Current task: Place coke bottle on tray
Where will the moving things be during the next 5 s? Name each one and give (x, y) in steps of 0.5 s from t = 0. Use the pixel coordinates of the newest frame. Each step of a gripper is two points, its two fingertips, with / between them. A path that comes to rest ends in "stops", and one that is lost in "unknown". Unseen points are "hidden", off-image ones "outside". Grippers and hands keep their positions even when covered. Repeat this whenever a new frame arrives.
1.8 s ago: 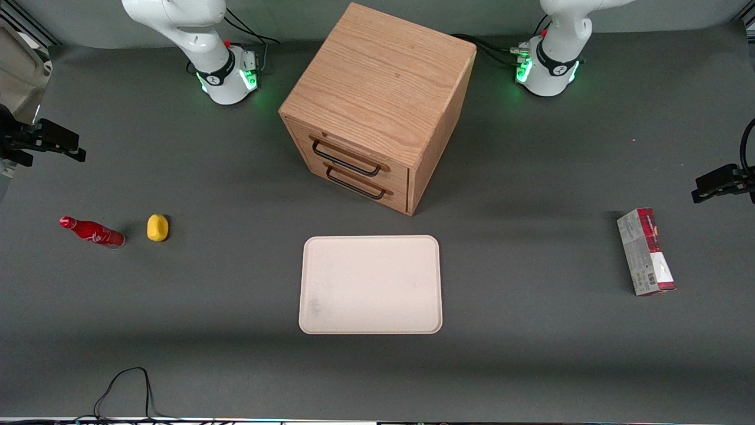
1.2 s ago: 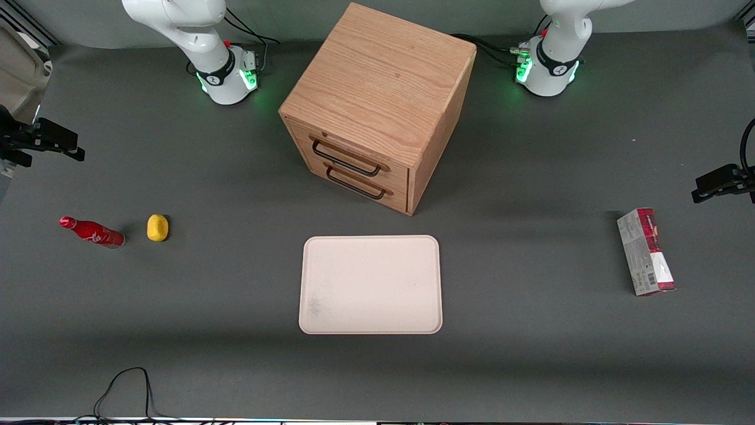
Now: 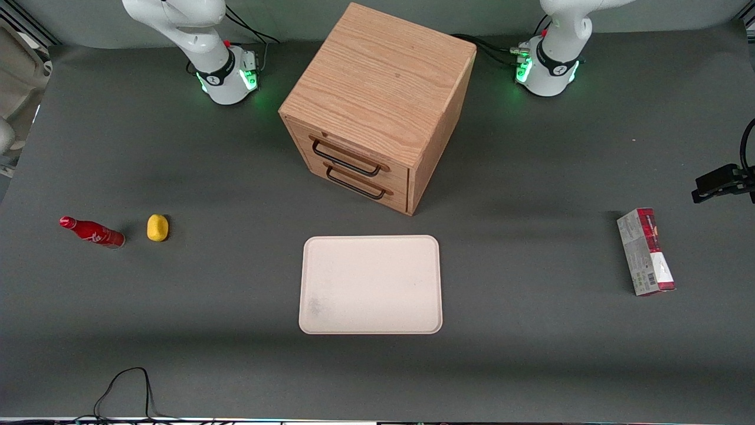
red coke bottle: (97, 233) (97, 233) (97, 233) (97, 233) (97, 233) (97, 233) (98, 235) (81, 232) (54, 228) (26, 224) (108, 224)
gripper: outside outside/(4, 189) (15, 212)/(53, 206) (41, 224)/(76, 219) (55, 229)/(88, 224) (61, 228)/(93, 223) (74, 228)/(86, 226) (25, 222)/(39, 219) outside outside (90, 230)/(109, 223)

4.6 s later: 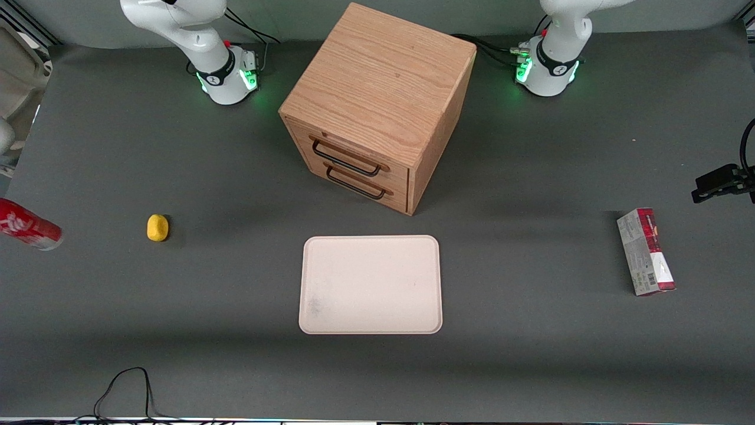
red coke bottle: (21, 223) (129, 225) (237, 226) (294, 240) (305, 267) (312, 287) (316, 299) stops
gripper: outside (118, 229)/(136, 223) (229, 217)/(246, 213) (275, 228)/(291, 225) (295, 264)/(310, 261) (299, 281)/(312, 278) (304, 290)/(316, 286) (298, 294)/(319, 287) (282, 289)/(319, 278) (236, 238)/(281, 226) (166, 188)/(220, 179)

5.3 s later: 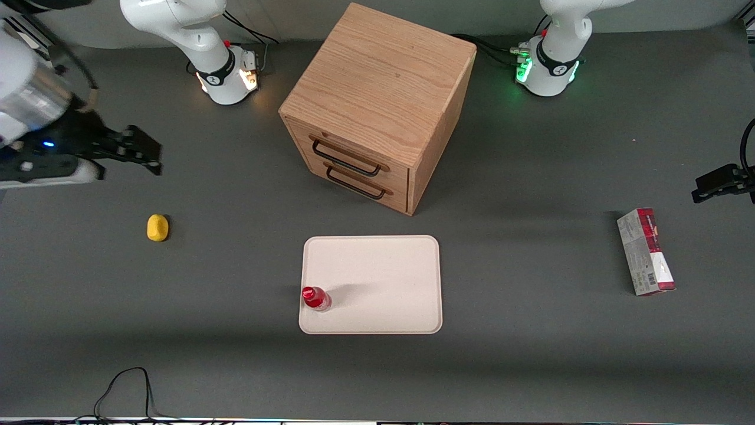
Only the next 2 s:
gripper: (107, 175)/(159, 171) (56, 159)/(105, 159) (37, 161)/(83, 162) (39, 174)/(86, 176) (38, 176)/(85, 177)

